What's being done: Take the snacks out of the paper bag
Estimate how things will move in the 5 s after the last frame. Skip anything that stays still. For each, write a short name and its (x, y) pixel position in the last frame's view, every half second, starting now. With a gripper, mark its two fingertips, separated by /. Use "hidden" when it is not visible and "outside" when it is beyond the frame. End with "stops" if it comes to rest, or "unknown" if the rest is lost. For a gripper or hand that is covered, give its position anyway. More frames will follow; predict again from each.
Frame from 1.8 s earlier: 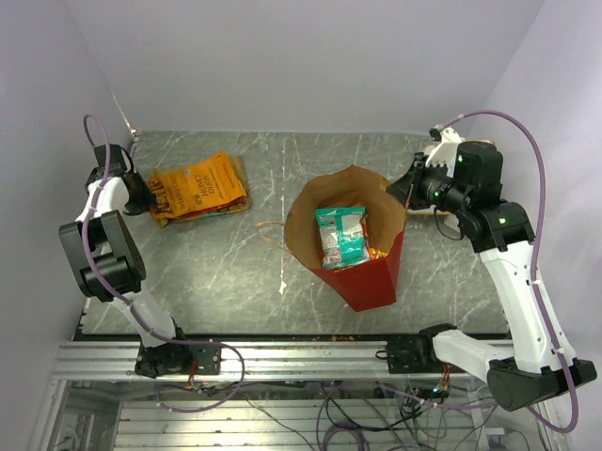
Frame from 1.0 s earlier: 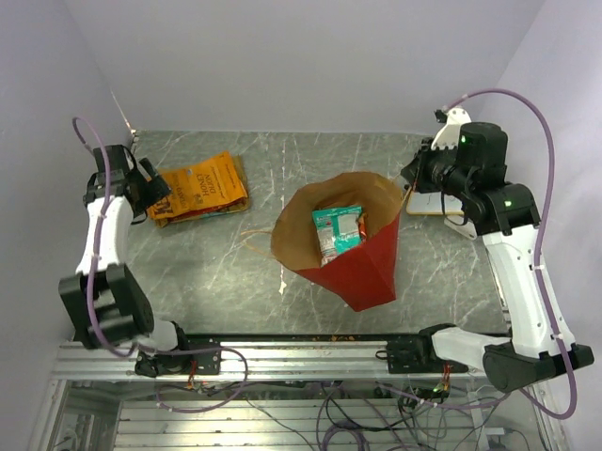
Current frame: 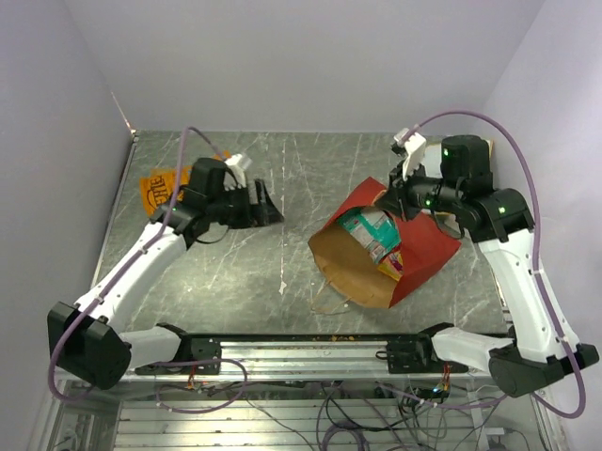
teal snack pouch: (372, 232) (370, 246) (369, 245) (364, 243) (359, 240) (358, 239) (358, 238) (360, 239) (372, 258) (371, 268) (353, 256)
orange Fox's candy bag: (389, 246) (392, 242) (386, 240) (381, 238) (379, 237) stops
robot's left gripper: (261, 221)/(283, 219) (311, 240)/(331, 251) (346, 264)/(358, 291) (359, 274)/(366, 291) (357, 258)/(372, 270) (349, 270)/(370, 284) (354, 268)/(371, 279) (359, 271)/(361, 273) (367, 276)/(368, 277) (352, 276)/(352, 276) (334, 261)/(334, 261)
robot's right gripper: (376, 202)/(376, 202) (388, 190)/(389, 190) (380, 188)/(381, 188) (379, 195)/(379, 195) (376, 192)/(377, 192) (377, 191)/(377, 191) (377, 191)/(378, 191) (378, 190)/(379, 190) (382, 188)/(383, 188) (382, 187)/(382, 187) (388, 182)/(389, 182)

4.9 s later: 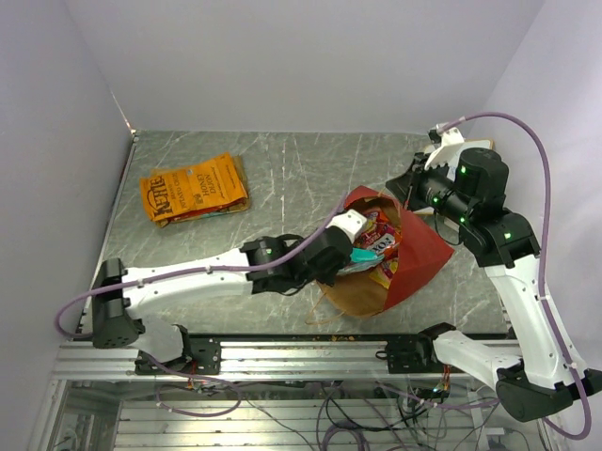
teal snack pouch: (357, 260) (318, 222) (234, 164) (224, 143) (227, 163) (228, 170) (224, 178) stops
robot's left gripper: (337, 262)/(337, 262) (301, 230)/(301, 230) (230, 178)/(230, 178) (211, 153)/(211, 153) (213, 163)/(213, 163) (213, 167)/(213, 167) (207, 189)/(207, 189) (196, 184)/(196, 184) (209, 191)/(209, 191) (196, 186)/(210, 192) (245, 205)/(262, 208)

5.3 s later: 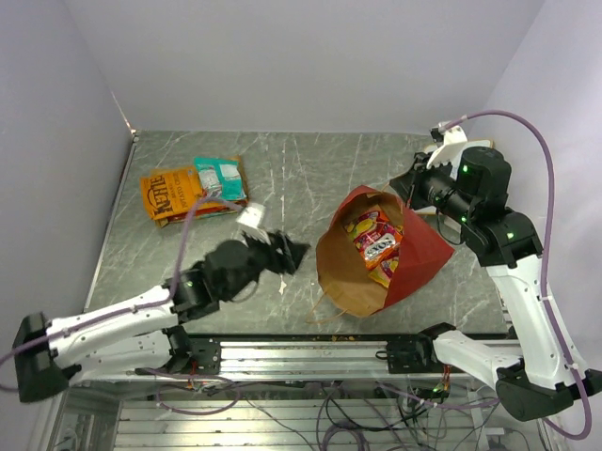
orange Fox's candy bag: (375, 237) (374, 237) (373, 237) (373, 237) (373, 236) (371, 236) (371, 237) (369, 246) (353, 245) (315, 212) (254, 150)
robot's left gripper: (288, 235)/(308, 243) (356, 278)/(370, 292) (373, 275)/(385, 290) (363, 257)/(375, 268) (358, 249)/(375, 263) (352, 248)/(372, 262) (357, 251)/(360, 253) (358, 259)/(358, 259) (337, 256)/(338, 256) (301, 232)/(302, 233) (247, 174)/(247, 175)
robot's right gripper: (392, 180)/(392, 180) (393, 198)/(393, 198) (394, 197)/(395, 197) (394, 197)/(395, 197) (395, 196)/(395, 196) (395, 196)/(396, 196) (394, 195)/(395, 195) (396, 190)/(396, 190) (396, 184)/(396, 184) (392, 182)/(393, 182) (389, 185)/(390, 184)

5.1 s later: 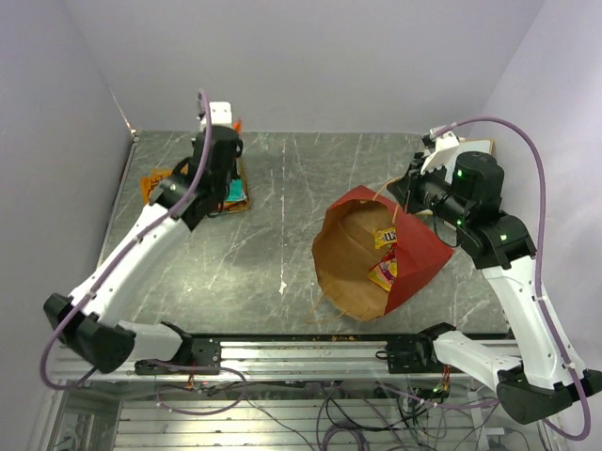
orange Fox's candy bag: (230, 130) hidden hidden (182, 183) (182, 186) (182, 187) (180, 186) (180, 185) (180, 185) (181, 185) (177, 182)
robot's left gripper: (222, 159)/(222, 159) (175, 166)/(175, 166) (170, 176)/(170, 176) (182, 179)/(182, 179) (188, 176)/(188, 176) (192, 171)/(192, 170) (184, 173)/(197, 149) (152, 199)/(172, 175) (163, 204)/(182, 184) (178, 207)/(189, 183) (183, 188)/(191, 164)

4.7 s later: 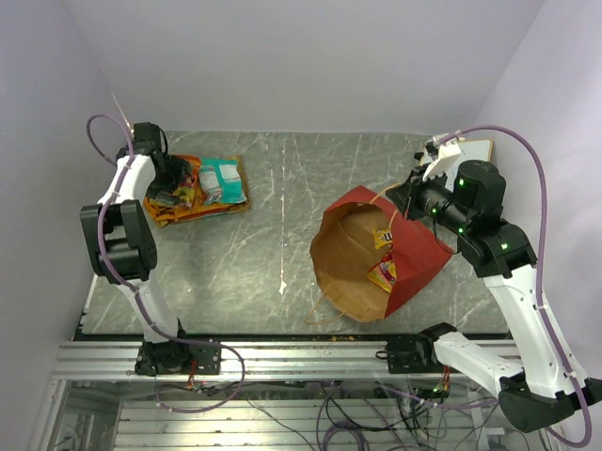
robot's left gripper: (183, 201)/(192, 178) (186, 187)/(195, 162) (175, 160)/(197, 139) (299, 221)/(327, 224) (354, 282)/(372, 299) (371, 274)/(385, 289) (381, 263)/(400, 283) (387, 267)/(397, 278) (369, 266)/(370, 267) (363, 254)/(363, 254) (360, 259)/(363, 261)
robot's right gripper: (388, 191)/(389, 191) (388, 191)/(388, 190) (388, 190)/(388, 190) (405, 189)/(405, 189) (404, 197)/(405, 197) stops

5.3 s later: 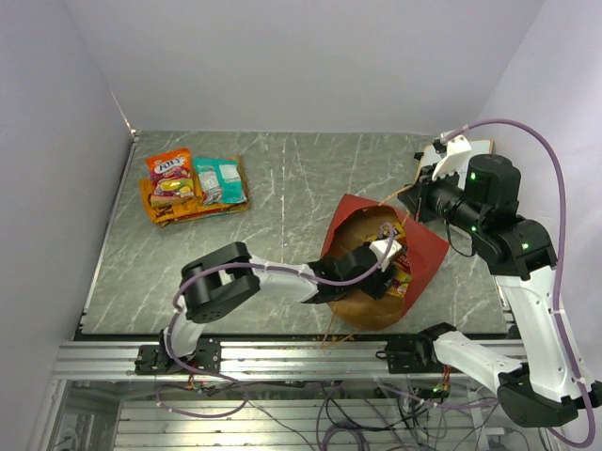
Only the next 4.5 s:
orange Fox's candy bag: (395, 268) (394, 267) (395, 261) (388, 254) (381, 253) (365, 250) (321, 211) (227, 168) (201, 159) (202, 166)
yellow M&M's packet: (388, 235) (392, 230) (393, 228) hidden hidden hidden (357, 253) stops
robot's left gripper: (377, 269)/(391, 284) (378, 270)/(394, 289) (388, 277)/(389, 278) (374, 264)/(374, 264) (363, 262)/(363, 262) (346, 265)/(346, 265) (303, 230)/(303, 230) (222, 172)/(222, 172) (196, 176)/(196, 176) (198, 178)/(198, 178)
robot's right gripper: (400, 194)/(401, 194) (400, 194)/(401, 193) (400, 193)/(401, 193) (401, 193)/(402, 193) (403, 191)/(404, 191) (410, 187)/(410, 187) stops

